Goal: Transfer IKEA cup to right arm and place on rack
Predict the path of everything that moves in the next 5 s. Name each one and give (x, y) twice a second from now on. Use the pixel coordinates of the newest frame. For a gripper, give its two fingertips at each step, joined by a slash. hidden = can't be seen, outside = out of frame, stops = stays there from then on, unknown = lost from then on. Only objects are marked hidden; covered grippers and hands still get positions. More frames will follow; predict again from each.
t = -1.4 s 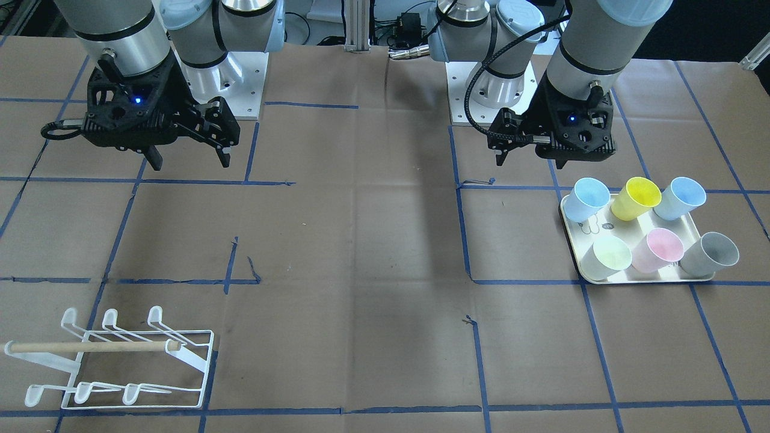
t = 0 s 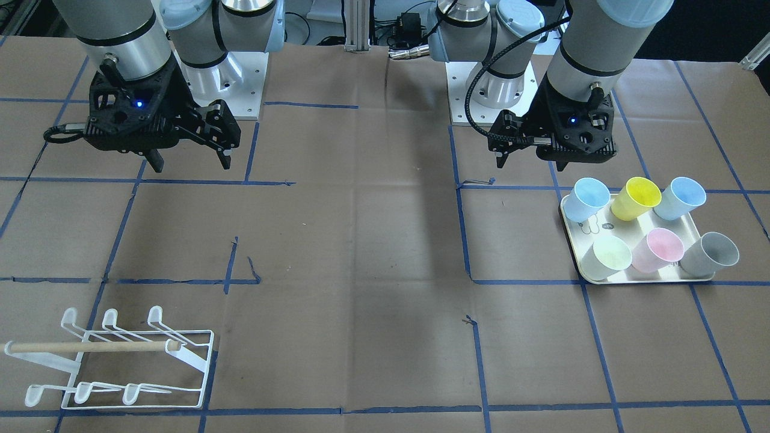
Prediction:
robot's left gripper: (555, 167)/(501, 165) (566, 169)/(511, 167) (626, 177)/(572, 175) (668, 181)/(614, 176) (678, 211)/(626, 207) (662, 234)/(614, 233) (638, 239)/(594, 239) (619, 249)/(578, 249) (614, 250)/(573, 250) (608, 251)/(576, 251) (591, 249)/(589, 249)
robot's right gripper: (227, 164)/(165, 167) (228, 168)/(167, 171) (228, 172)/(168, 175) (229, 172)/(168, 175) (228, 172)/(168, 175) (229, 170)/(169, 173) (228, 170)/(168, 173) (228, 170)/(167, 173) (228, 169)/(167, 173) (232, 177)/(172, 179) (251, 220)/(196, 218)

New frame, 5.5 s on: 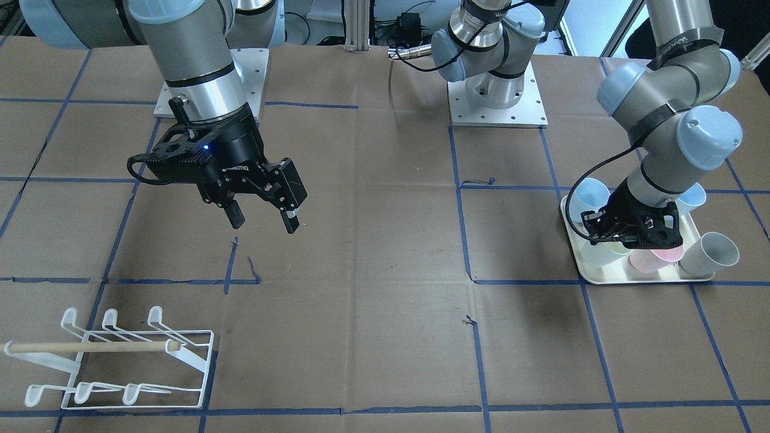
off-white cup: (605, 251) (602, 250) (599, 250) (574, 245) (520, 234) (465, 223) (434, 212) (423, 200) (413, 189) stops
robot's left gripper: (594, 241)/(593, 241) (617, 229)/(616, 229) (618, 222)/(617, 222) (562, 237)/(560, 237) (507, 221)/(505, 219) (454, 203)/(452, 201) (417, 178)/(416, 177) (405, 165)/(404, 164) stops
robot's right gripper: (293, 228)/(244, 224) (326, 224)/(287, 227) (333, 209)/(306, 218) (326, 191)/(310, 206) (332, 170)/(326, 188) (339, 154)/(337, 177) (334, 168)/(336, 184) (341, 190)/(341, 197) (355, 195)/(352, 195) (378, 185)/(376, 185) (387, 187)/(383, 186)

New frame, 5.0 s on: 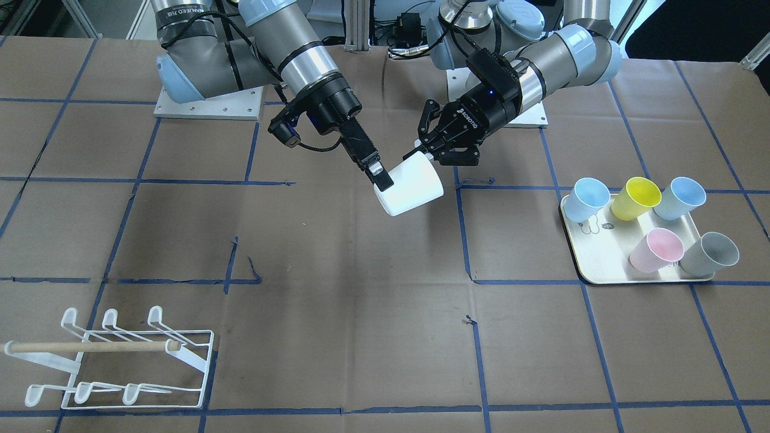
off-white cup: (409, 185) (409, 185) (409, 185) (409, 185) (408, 186) (407, 187) (406, 187) (373, 218) (324, 263) (246, 308) (166, 353)
robot's left gripper: (405, 165)/(404, 164) (405, 165)/(404, 164) (405, 165)/(404, 164) (405, 165)/(404, 164) (405, 165)/(404, 164) (406, 166)/(404, 162) (427, 180)/(400, 144) (480, 200)/(437, 161) (558, 244)/(507, 219) (568, 250)/(516, 240) (561, 206)/(511, 205)
robot's right gripper: (387, 187)/(383, 186) (395, 191)/(390, 189) (404, 193)/(398, 191) (408, 197)/(402, 193) (409, 199)/(403, 195) (411, 200)/(405, 198) (410, 201)/(404, 199) (391, 220)/(389, 218) (326, 278)/(323, 278) (244, 337)/(227, 337) (139, 373)/(106, 367)

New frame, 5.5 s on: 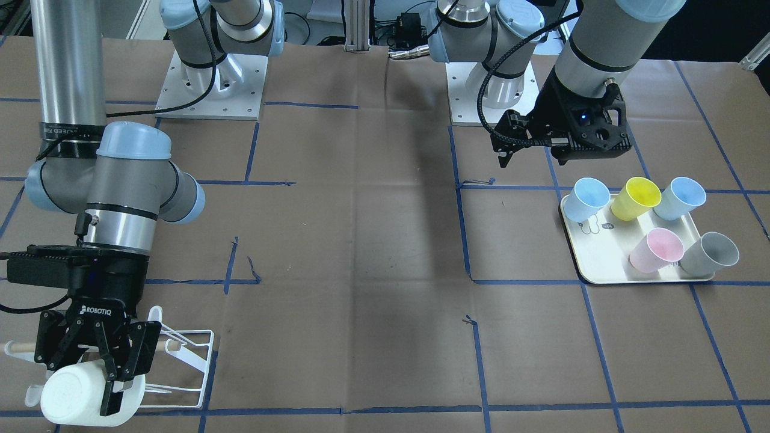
off-white cup: (91, 395) (109, 395) (127, 396) (142, 397) stops
light blue cup: (586, 200) (586, 200) (586, 200) (586, 200) (586, 200) (586, 200) (586, 200) (586, 200) (586, 200) (596, 195) (606, 191)
robot's left gripper: (557, 163)/(504, 165) (561, 144)/(507, 146) (602, 125)/(553, 125) (628, 126)/(584, 124) (624, 144)/(582, 142) (608, 171)/(569, 172) (594, 191)/(555, 189) (595, 193)/(556, 192) (589, 192)/(559, 192) (577, 194)/(573, 194) (589, 186)/(588, 186)
robot's right gripper: (109, 411)/(63, 403) (110, 417)/(65, 409) (129, 410)/(86, 402) (137, 406)/(80, 397) (134, 403)/(71, 394) (176, 365)/(102, 364) (243, 282)/(168, 296) (320, 217)/(258, 246) (317, 202)/(289, 229) (303, 209)/(301, 230) (303, 224)/(303, 240)

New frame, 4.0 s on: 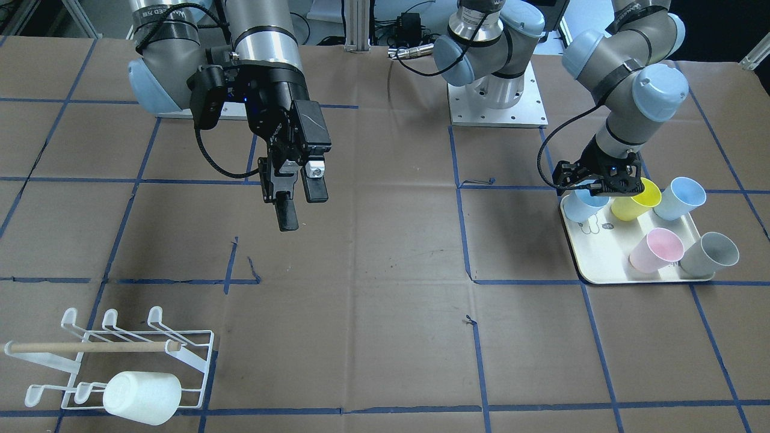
light blue cup: (586, 200) (596, 195) (607, 190) (587, 202) (553, 221) (513, 239) (463, 256) (418, 270) (420, 255) (420, 244) (418, 242)
robot's left gripper: (589, 193)/(559, 193) (576, 194)/(574, 194) (591, 185)/(590, 185) (600, 164)/(599, 164) (559, 187)/(558, 187) (494, 227)/(492, 226) (446, 247)/(445, 246) (406, 238)/(405, 237) (411, 221)/(410, 219) (416, 216)/(415, 214) (413, 212)/(412, 211)
robot's right gripper: (316, 203)/(290, 229) (302, 210)/(301, 230) (303, 224)/(302, 240) (299, 225)/(300, 244) (299, 232)/(300, 250) (300, 235)/(300, 252) (301, 237)/(301, 253) (304, 248)/(303, 260) (318, 243)/(313, 252) (352, 228)/(342, 232) (385, 218)/(372, 220)

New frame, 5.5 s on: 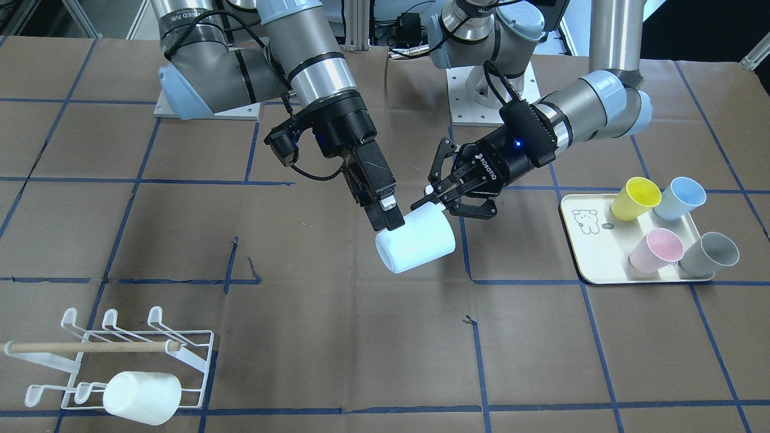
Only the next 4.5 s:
light blue cup: (416, 239) (416, 239) (416, 239) (416, 239) (416, 239) (416, 240) (415, 241) (320, 277) (220, 314) (128, 349)
robot's left gripper: (413, 212)/(412, 211) (413, 213)/(412, 211) (413, 213)/(412, 212) (413, 213)/(412, 212) (415, 214)/(414, 212) (423, 223)/(410, 204) (468, 239)/(429, 187) (525, 267)/(479, 222) (546, 305)/(496, 281) (532, 269)/(481, 264)
robot's right gripper: (396, 226)/(383, 227) (410, 240)/(395, 238) (412, 242)/(397, 240) (412, 244)/(398, 241) (412, 246)/(400, 244) (412, 246)/(401, 244) (411, 247)/(400, 245) (362, 279)/(357, 275) (243, 325)/(245, 319) (124, 355)/(108, 350)

